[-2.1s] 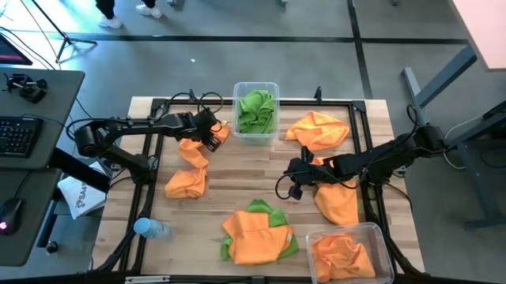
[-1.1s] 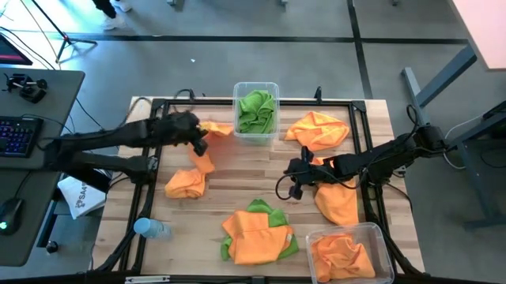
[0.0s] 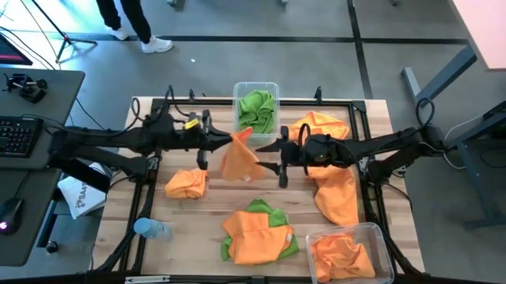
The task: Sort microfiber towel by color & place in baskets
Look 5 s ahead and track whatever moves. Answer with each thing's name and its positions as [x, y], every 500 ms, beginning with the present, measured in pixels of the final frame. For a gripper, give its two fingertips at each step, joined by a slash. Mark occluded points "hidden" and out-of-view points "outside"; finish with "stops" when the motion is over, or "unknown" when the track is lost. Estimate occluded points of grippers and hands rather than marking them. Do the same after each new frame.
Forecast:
orange microfiber towel: [240, 159] [248, 159] [252, 163] [257, 163] [297, 173] [315, 187] [323, 215] [344, 248] [351, 253] [354, 257] [347, 256]
robot's left gripper: [236, 138]/[236, 138] [256, 143]/[256, 143] [255, 145]/[255, 145] [252, 144]/[253, 149] [246, 149]/[246, 153] [244, 155]/[245, 159] [241, 163]/[241, 167] [239, 169]/[240, 173] stops
robot's right gripper: [255, 162]/[256, 151] [242, 160]/[244, 147] [248, 158]/[248, 156] [261, 156]/[261, 156] [302, 163]/[302, 163] [323, 181]/[323, 181] [335, 217]/[335, 217] [367, 267]/[367, 267] outside [353, 256]/[353, 256] [355, 254]/[355, 254]

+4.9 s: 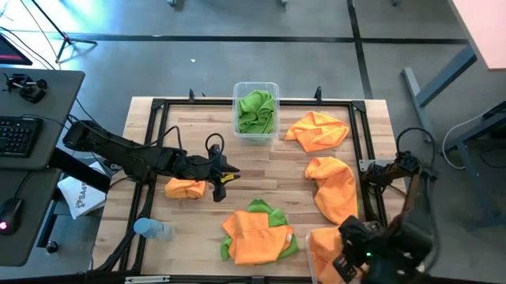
robot's left gripper: [239, 171]/[240, 175] [239, 171]/[240, 175] [239, 171]/[240, 175] [239, 171]/[240, 175] [239, 170]/[240, 174] [235, 169]/[236, 174] [216, 170]/[215, 174] stops
robot's right gripper: [344, 252]/[344, 252] [354, 257]/[354, 257] [344, 260]/[344, 260] [342, 260]/[342, 260] [344, 259]/[352, 253] [350, 249]/[357, 245] [331, 230]/[331, 230] [313, 190]/[313, 190] [337, 169]/[337, 169] [336, 161]/[340, 158] [337, 166]/[340, 158]

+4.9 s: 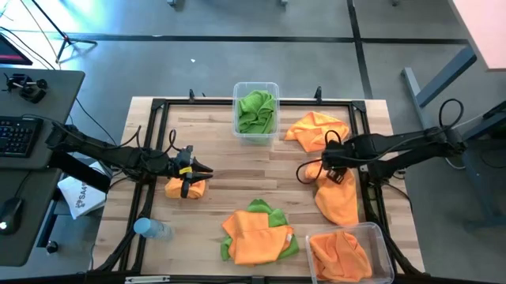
orange microfiber towel: [334, 190] [334, 190] [334, 190] [334, 189] [319, 166] [318, 161] [312, 167] [332, 211] [348, 252] [344, 253] [342, 254]
robot's right gripper: [335, 164]/[340, 156] [343, 171]/[344, 163] [343, 170]/[344, 165] [333, 165]/[333, 165] [324, 146]/[324, 146] [325, 145]/[325, 145] [324, 157]/[324, 157] [344, 194]/[344, 194] [362, 245]/[362, 245] [368, 251]/[368, 251] [353, 245]/[353, 245]

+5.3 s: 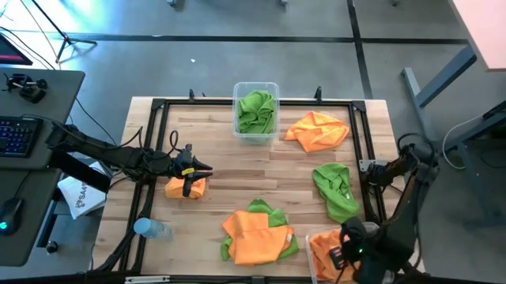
robot's left gripper: [212, 170]/[212, 174] [214, 172]/[214, 176] [214, 172]/[214, 176] [214, 172]/[214, 176] [214, 172]/[214, 176] [214, 171]/[214, 175] [214, 167]/[215, 171] [216, 166]/[216, 168] [206, 173]/[206, 174] [194, 169]/[195, 175] [192, 177]/[193, 182]
robot's right gripper: [347, 250]/[347, 250] [343, 257]/[343, 257] [338, 259]/[338, 259] [337, 255]/[337, 254] [340, 252]/[347, 249] [342, 244]/[347, 242] [330, 214]/[333, 210] [308, 187]/[312, 182] [301, 183]/[307, 179] stops

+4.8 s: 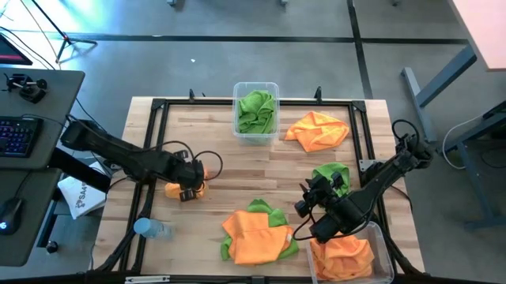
orange microfiber towel: [187, 184] [187, 184] [186, 186] [185, 189] [177, 191] [191, 177] [190, 147] [196, 161] [222, 179] [237, 187] [238, 187]
robot's left gripper: [192, 174]/[194, 180] [191, 178]/[192, 184] [190, 181]/[191, 187] [194, 187]/[194, 193] [185, 190]/[185, 194] [185, 168]/[185, 168] [178, 129]/[178, 129] [199, 148]/[199, 148] [230, 172]/[230, 172] [238, 169]/[238, 169] [240, 156]/[240, 156]
robot's right gripper: [300, 184]/[305, 180] [300, 184]/[305, 180] [300, 184]/[305, 180] [300, 184]/[305, 180] [299, 185]/[304, 181] [298, 185]/[303, 181] [297, 183]/[302, 179] [273, 173]/[278, 168] [245, 173]/[248, 165] [235, 178]/[238, 162] [228, 188]/[228, 182]

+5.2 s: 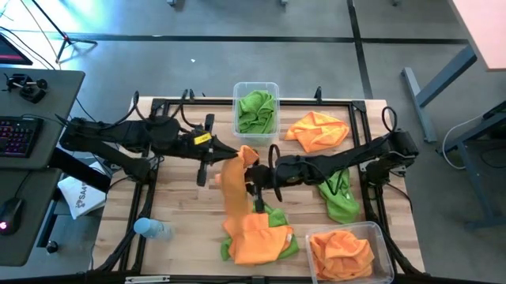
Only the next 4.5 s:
orange microfiber towel: [236, 186] [247, 175] [240, 165] [237, 161] [242, 163] [246, 165] [269, 170] [313, 189] [327, 211] [345, 241]
robot's left gripper: [240, 154]/[240, 154] [237, 148]/[237, 148] [237, 143]/[237, 143] [238, 140]/[238, 140] [241, 147]/[241, 147] [241, 151]/[241, 155] [230, 151]/[230, 159] [221, 154]/[222, 161] stops
robot's right gripper: [229, 186]/[229, 184] [244, 173]/[244, 173] [258, 170]/[261, 163] [247, 175]/[251, 161] [234, 166]/[237, 157] [241, 164]/[241, 164] [267, 167]/[267, 167] [312, 181]/[312, 181] [324, 212]/[324, 212] [339, 240]/[339, 240]

